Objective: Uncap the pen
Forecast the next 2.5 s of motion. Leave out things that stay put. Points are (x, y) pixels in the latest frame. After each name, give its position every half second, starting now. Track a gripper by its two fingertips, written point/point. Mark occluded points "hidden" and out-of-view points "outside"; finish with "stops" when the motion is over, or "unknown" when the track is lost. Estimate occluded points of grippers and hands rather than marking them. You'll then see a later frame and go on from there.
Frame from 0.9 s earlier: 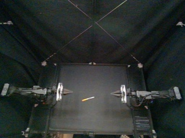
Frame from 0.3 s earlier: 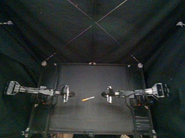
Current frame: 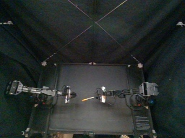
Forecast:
left gripper: (77, 95)/(77, 95) (78, 94)/(77, 97) (80, 94)/(79, 98) (83, 94)/(82, 98) (84, 94)/(84, 97) (84, 95)/(84, 96)
right gripper: (96, 97)/(96, 98) (92, 97)/(92, 100) (91, 97)/(91, 99) (91, 96)/(91, 97) stops

